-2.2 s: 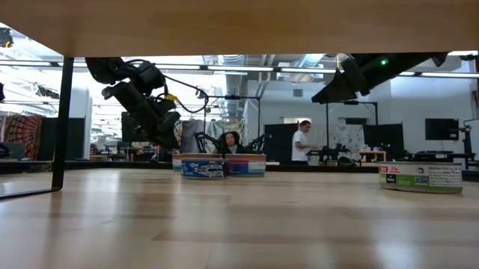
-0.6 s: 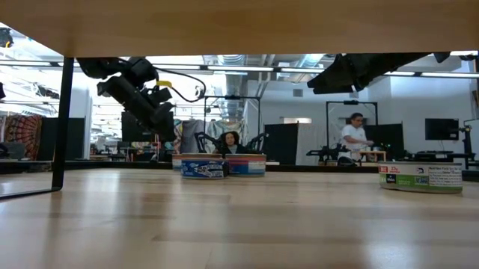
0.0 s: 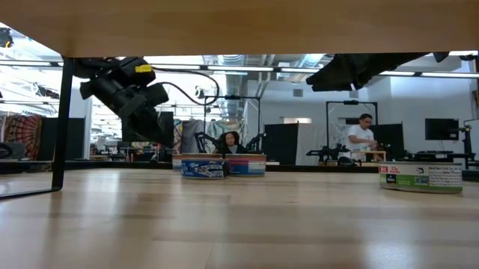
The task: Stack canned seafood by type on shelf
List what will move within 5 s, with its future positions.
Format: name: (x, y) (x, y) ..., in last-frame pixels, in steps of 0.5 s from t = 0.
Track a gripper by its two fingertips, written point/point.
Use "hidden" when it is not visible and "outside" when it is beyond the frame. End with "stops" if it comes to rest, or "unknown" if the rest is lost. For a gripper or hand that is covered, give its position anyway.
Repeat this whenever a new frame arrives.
orange and blue can: (202, 164) (202, 164) (202, 164) (206, 164) (193, 160) (178, 155) (174, 155) (177, 155) (181, 155) (186, 130) (192, 91)
left gripper: (170, 146)/(174, 144) (180, 146)/(185, 142) (185, 153)/(192, 147) (187, 157)/(197, 151) (175, 163)/(188, 155) (162, 159)/(175, 151) (164, 125)/(166, 125) (183, 123)/(171, 134) (192, 145)/(175, 147) (189, 127)/(174, 126) (192, 87)/(178, 87)

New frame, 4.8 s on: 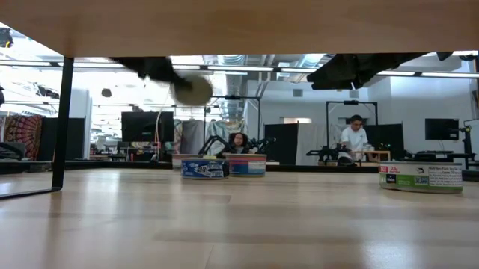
right gripper: (306, 78)/(312, 89) (307, 74)/(312, 86) (309, 71)/(312, 83) (310, 68)/(311, 81) stops

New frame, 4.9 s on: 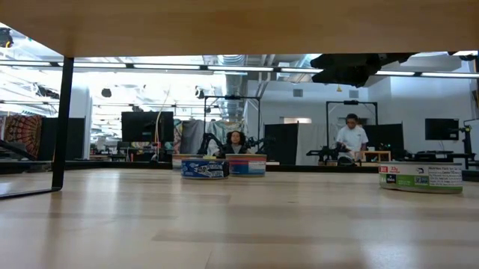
orange and blue can: (188, 162) (188, 162) (188, 162) (188, 162) (188, 162) (188, 162) (188, 162) (188, 162) (188, 161) (182, 157) (177, 155)
left gripper: outside outside outside outside (176, 75)/(178, 72) (165, 107)/(178, 105) (151, 145)/(179, 146) (149, 166)/(179, 163) (148, 169)/(183, 160) (152, 151)/(177, 147) (163, 128)/(176, 129)
right gripper: (311, 64)/(312, 79) (311, 64)/(312, 80) (312, 65)/(313, 81) (312, 65)/(312, 81) (307, 63)/(311, 69) (304, 67)/(308, 72) (301, 73)/(306, 81) (300, 67)/(302, 75) stops

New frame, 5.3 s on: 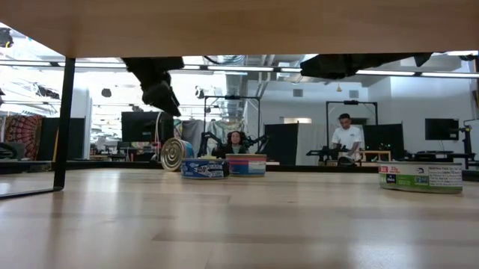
left gripper: (175, 116)/(181, 115) (181, 135)/(190, 126) (179, 127)/(186, 119) (167, 132)/(172, 127) (162, 142)/(167, 137) (162, 147)/(170, 141) (162, 151)/(172, 145) (159, 142)/(168, 138) (155, 131)/(164, 128) (169, 62)/(174, 61) outside
right gripper: (300, 65)/(302, 74) (301, 68)/(302, 76) (301, 69)/(302, 78) (302, 69)/(302, 78) (302, 68)/(302, 77) (302, 67)/(301, 76) (301, 65)/(301, 74) (301, 68)/(302, 77) (302, 72)/(303, 82) (262, 92)/(269, 102) (206, 105)/(220, 112)

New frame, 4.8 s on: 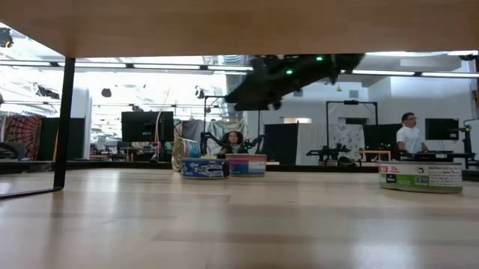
orange and blue can: (186, 155) (186, 155) (186, 155) (186, 155) (186, 155) (181, 155) (179, 155) (171, 154) stops
left gripper: outside outside outside outside outside outside outside outside outside (147, 111)/(152, 111) (154, 128)/(164, 127)
right gripper: (224, 99)/(234, 109) (180, 113)/(199, 117) (162, 129)/(185, 131) (162, 134)/(190, 136) (162, 139)/(195, 140) (152, 145)/(176, 144) (154, 139)/(186, 139) (135, 149)/(164, 150) (157, 112)/(180, 114) (187, 84)/(205, 86) (213, 88)/(222, 89)

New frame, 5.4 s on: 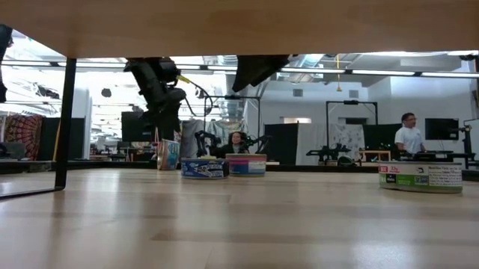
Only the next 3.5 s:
orange and blue can: (168, 155) (156, 154) (136, 154) (122, 154) (114, 154) (113, 153) (142, 52) hidden
left gripper: (160, 142)/(173, 140) (144, 142)/(155, 140) (124, 129)/(134, 128) (119, 123)/(121, 122) (115, 145)/(106, 142) (111, 149)/(104, 146) outside outside
right gripper: (233, 90)/(237, 91) (230, 87)/(234, 89) (226, 84)/(230, 86) (221, 80)/(225, 83) (218, 78)/(222, 81) (222, 76)/(226, 80) outside (259, 72)/(263, 73)

